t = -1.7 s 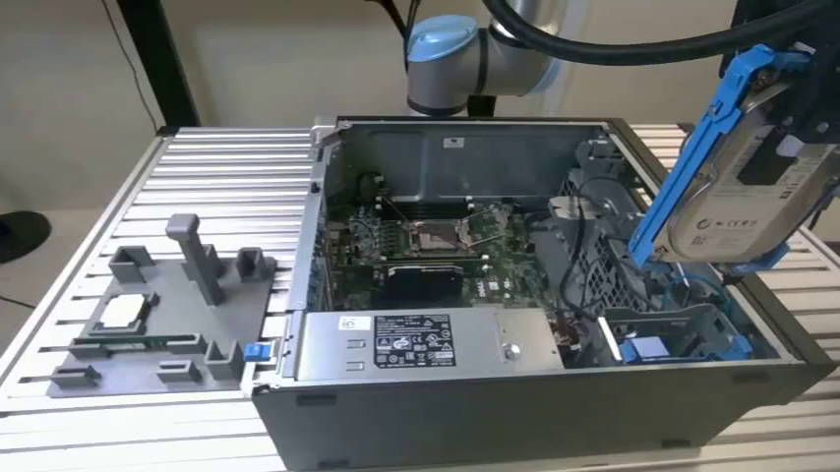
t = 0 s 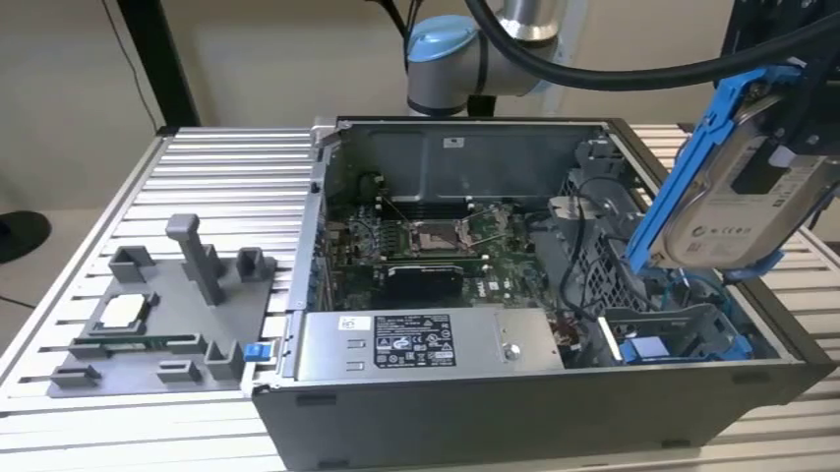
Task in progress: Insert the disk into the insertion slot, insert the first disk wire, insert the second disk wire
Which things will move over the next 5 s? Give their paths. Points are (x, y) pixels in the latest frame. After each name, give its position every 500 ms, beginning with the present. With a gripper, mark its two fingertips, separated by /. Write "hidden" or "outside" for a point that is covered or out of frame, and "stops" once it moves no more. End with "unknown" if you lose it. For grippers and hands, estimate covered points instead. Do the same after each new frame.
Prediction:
hard disk in blue caddy: (751, 180) (746, 186) (743, 191) (742, 193) (739, 197) (735, 203) (731, 210) (728, 214) (728, 218) stops
gripper: (732, 177)/(732, 177) (728, 182)/(728, 182) (725, 187)/(725, 187) (723, 190)/(723, 190) (720, 194)/(720, 194) (716, 200)/(716, 200) (713, 206)/(713, 206) (710, 211)/(710, 211) (711, 214)/(711, 214) (714, 216)/(714, 216) (716, 219)/(716, 219)

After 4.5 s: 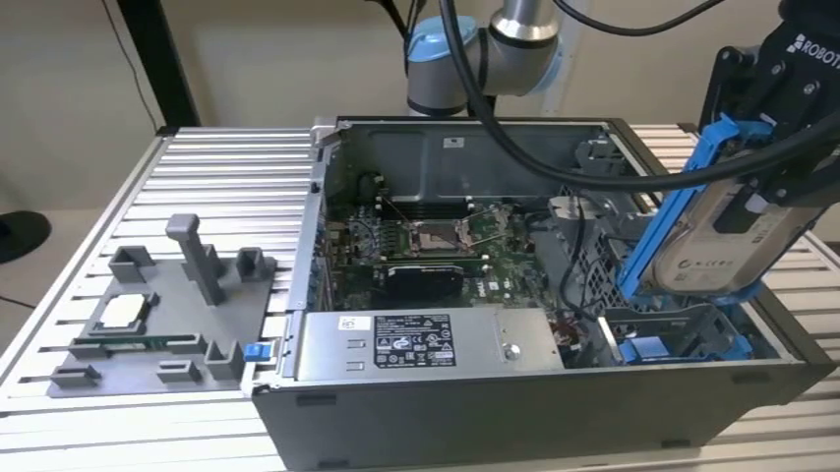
hard disk in blue caddy: (730, 222) (731, 224) (730, 227) (728, 232) (725, 239) (721, 247) (715, 256) (711, 262) (706, 269) (700, 278) (694, 285)
gripper: (714, 216)/(714, 216) (716, 219)/(716, 219) (716, 222)/(716, 222) (712, 228)/(712, 228) (710, 235)/(710, 235) (706, 241)/(706, 241) (702, 249)/(702, 249) (696, 256)/(696, 256) (691, 263)/(691, 263) (685, 271)/(685, 271) (680, 278)/(680, 278)

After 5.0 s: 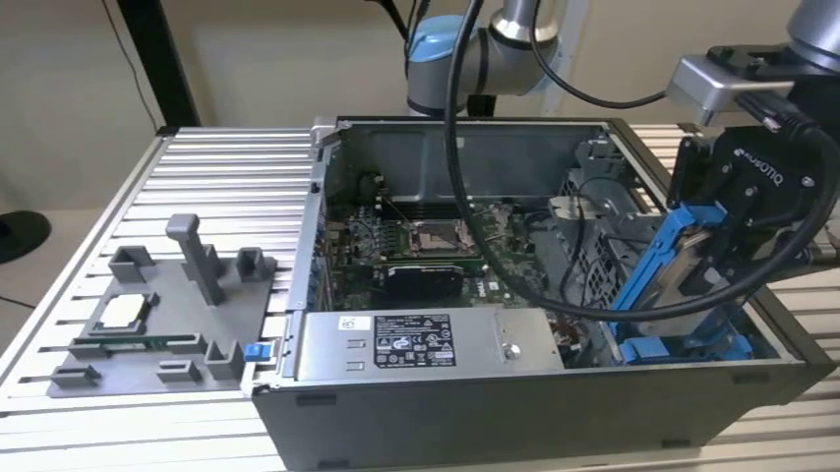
hard disk in blue caddy: (694, 285) (689, 291) (683, 301) (673, 315) (663, 330) (659, 336) stops
gripper: (680, 278)/(680, 278) (674, 285)/(674, 285) (672, 288)/(672, 288) (654, 243)/(709, 322) (654, 244)/(708, 323) (657, 238)/(712, 318) (662, 229)/(720, 309) (670, 215)/(732, 295) (667, 211)/(727, 290) (659, 210)/(717, 285) (657, 213)/(712, 288)

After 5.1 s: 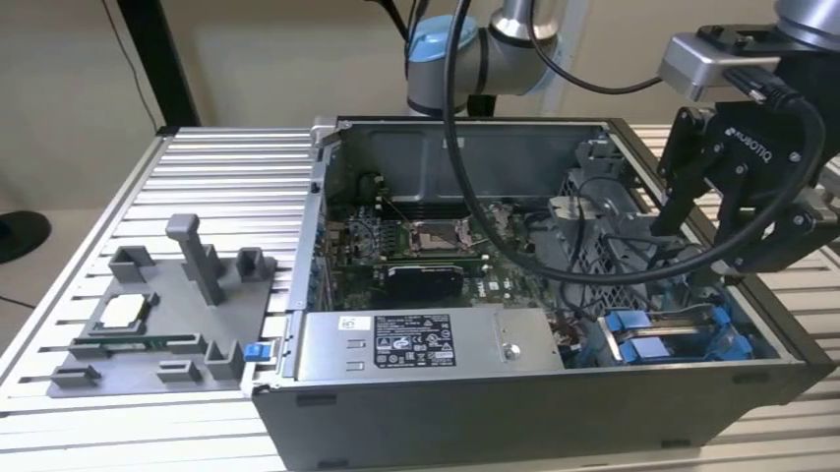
gripper: (656, 213)/(712, 288) (655, 214)/(709, 289) (651, 207)/(701, 282) (649, 202)/(697, 279) (650, 203)/(699, 279) (650, 204)/(702, 280) (650, 204)/(703, 280) (650, 205)/(703, 281) (657, 224)/(688, 268) (666, 251)/(666, 251) (666, 251)/(666, 251)

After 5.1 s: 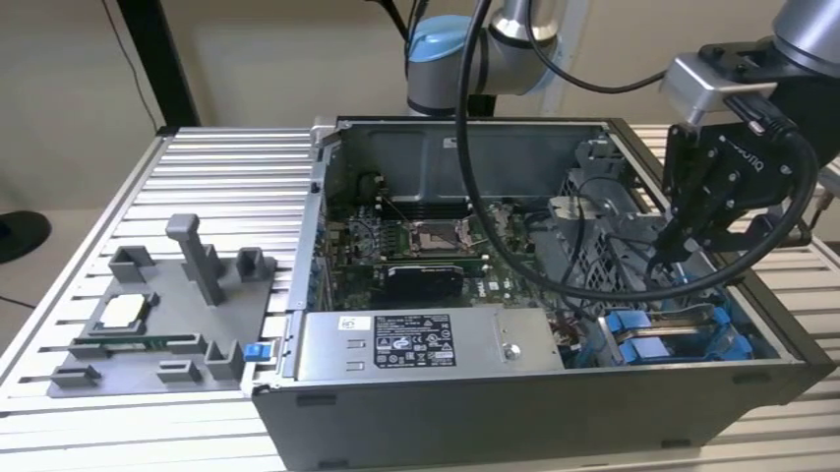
black disk cable: (643, 250) (643, 252) (643, 253) (644, 255) (645, 258) (646, 261) (647, 263) (647, 263) (647, 264) (650, 267) (652, 271)
gripper: (666, 251)/(666, 251) (665, 253)/(665, 253) (665, 254)/(665, 254) (668, 260)/(668, 260) (671, 268)/(671, 268) (675, 276)/(675, 276) (679, 283)/(679, 283) (679, 283)/(679, 283) (679, 283)/(679, 283) (684, 292)/(684, 292) (689, 300)/(689, 300)

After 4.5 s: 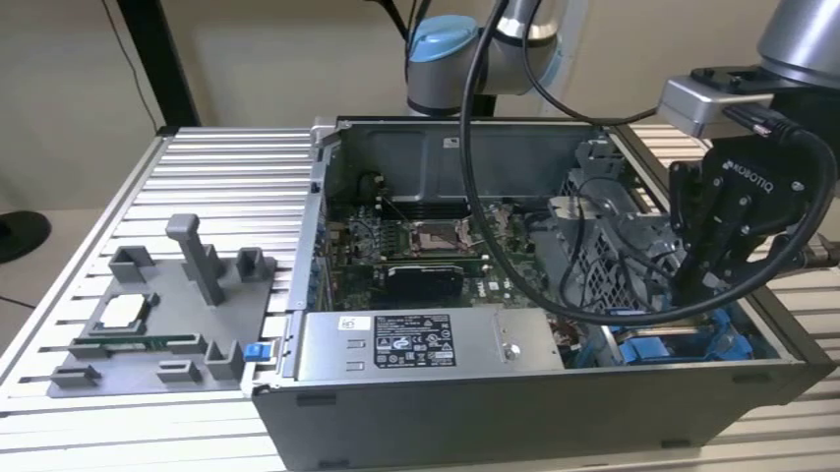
black disk cable: (650, 267) (652, 271) (653, 274) (655, 277) (656, 280) (659, 283) (655, 280) (652, 276) (648, 273) (645, 268) (642, 264)
gripper: (684, 292)/(684, 292) (689, 300)/(689, 300) (693, 307)/(693, 307) (696, 312)/(696, 312) (699, 317)/(699, 317) (704, 325)/(704, 325) (703, 326)/(703, 326) (696, 317)/(696, 317) (685, 303)/(685, 303) (677, 290)/(677, 290) (669, 276)/(669, 276)

